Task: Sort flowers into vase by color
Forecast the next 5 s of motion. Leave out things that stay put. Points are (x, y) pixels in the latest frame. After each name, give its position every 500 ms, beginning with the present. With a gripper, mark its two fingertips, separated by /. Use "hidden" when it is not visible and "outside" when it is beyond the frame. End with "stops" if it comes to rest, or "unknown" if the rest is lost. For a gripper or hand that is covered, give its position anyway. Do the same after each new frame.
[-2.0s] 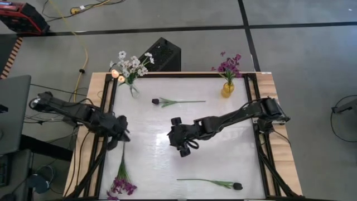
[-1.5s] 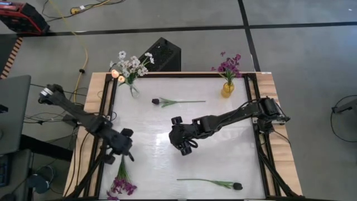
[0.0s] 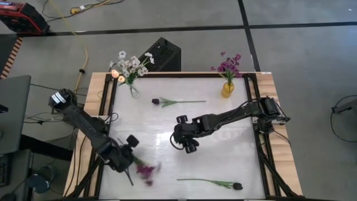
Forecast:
purple flower bunch: (141, 166) (143, 153) (145, 139) (147, 126) (148, 121) (149, 116) (153, 110) (162, 101) (196, 81) (240, 66) (256, 60)
robot's left gripper: (133, 153)/(133, 154) (142, 149)/(142, 149) (148, 142)/(148, 142) (152, 131)/(152, 132) (154, 125)/(154, 125) (159, 120)/(159, 120) (160, 120)/(160, 121) (157, 115)/(159, 121) (153, 123)/(154, 129) stops
robot's right gripper: (179, 141)/(177, 132) (190, 139)/(190, 130) (174, 135)/(174, 127) (160, 134)/(159, 125) (158, 131)/(157, 121) (158, 130)/(157, 120) (158, 126)/(157, 119) (165, 118)/(165, 117) (205, 93)/(206, 92) (230, 85)/(231, 85) (240, 78)/(241, 78)

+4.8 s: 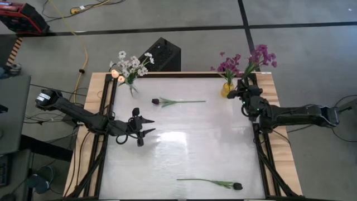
purple flower bunch: (257, 63) (255, 56) (248, 56) (243, 58) (237, 64) stops
robot's right gripper: (239, 80)/(240, 80) (236, 73)/(237, 73) (234, 74)/(235, 73) (231, 75)/(233, 75) (230, 77)/(235, 76) (230, 82)/(237, 80) (218, 103)/(222, 98) (199, 130)/(200, 123) (177, 128)/(177, 121) (177, 108)/(178, 101) (178, 106)/(179, 100)

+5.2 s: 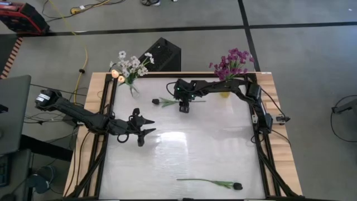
dark tulip: (173, 102) (174, 107) (183, 122) (194, 134) (195, 134) (195, 134) (195, 133) (203, 118) (225, 94) (250, 70) (255, 66)
robot's right gripper: (180, 105)/(181, 99) (181, 106)/(181, 105) (192, 123)/(192, 123) (203, 138)/(204, 137) (200, 136)/(201, 130) (200, 138)/(201, 132) (204, 135)/(204, 135) (205, 122)/(205, 122) (229, 95)/(229, 95) (246, 80)/(246, 80) (249, 71)/(249, 71)

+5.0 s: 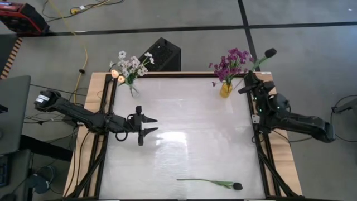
dark tulip: (255, 66) (258, 65) (254, 65) (251, 64) (245, 66) (242, 69) (241, 72) (240, 75) (239, 79) stops
robot's left gripper: (158, 121)/(158, 128) (158, 121)/(158, 128) (158, 121)/(158, 127) (158, 121)/(158, 127) (158, 121)/(159, 127) (158, 121)/(159, 127) (158, 121)/(159, 127) (158, 121)/(159, 127) (158, 121)/(159, 127) (158, 127)/(158, 133) (157, 145)/(154, 151)
robot's right gripper: (249, 71)/(249, 71) (251, 69)/(251, 69) (247, 68)/(247, 68) (246, 68)/(246, 68) (240, 70)/(240, 70) (237, 72)/(237, 72) (231, 77)/(236, 75) (233, 78)/(240, 74) (226, 96)/(232, 90) (215, 124)/(217, 118) (205, 152)/(204, 143)

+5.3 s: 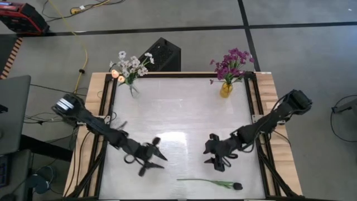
dark tulip: (218, 183) (218, 183) (218, 183) (211, 173) (204, 162) (199, 155) (194, 152) (190, 148) (192, 144) (193, 144) (186, 151)
robot's left gripper: (166, 160)/(164, 167) (179, 176)/(177, 182) (187, 178)/(186, 184) (185, 176)/(185, 178) (177, 159)/(177, 159) (169, 146)/(169, 146) (164, 131)/(164, 131) (165, 146)/(165, 146) (167, 148)/(167, 148) (167, 148)/(167, 148) (169, 145)/(169, 148)
robot's right gripper: (204, 163)/(204, 154) (205, 180)/(204, 171) (209, 183)/(208, 173) (211, 182)/(210, 172) (210, 180)/(209, 170) (210, 177)/(207, 165) (205, 171)/(204, 160) (185, 153)/(183, 142) (171, 152)/(169, 141) (171, 147)/(171, 143) (171, 145)/(171, 145)

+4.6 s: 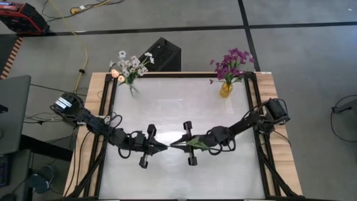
dark tulip: (193, 144) (185, 152) (194, 116) (208, 89) (209, 86) (219, 79) (220, 73) (220, 72) (222, 72) (229, 69) (232, 68)
robot's left gripper: (167, 148)/(167, 148) (169, 143)/(169, 148) (166, 137)/(167, 144) (168, 132)/(169, 139) (171, 126)/(172, 133) (171, 120)/(172, 127) stops
robot's right gripper: (171, 146)/(171, 143) (171, 144)/(171, 144) (201, 117)/(201, 117) (218, 96)/(218, 96) (214, 95)/(214, 95) (221, 84)/(221, 84) (226, 79)/(226, 79) (227, 79)/(227, 79) (228, 81)/(228, 81) (229, 82)/(229, 82) (233, 79)/(233, 79)

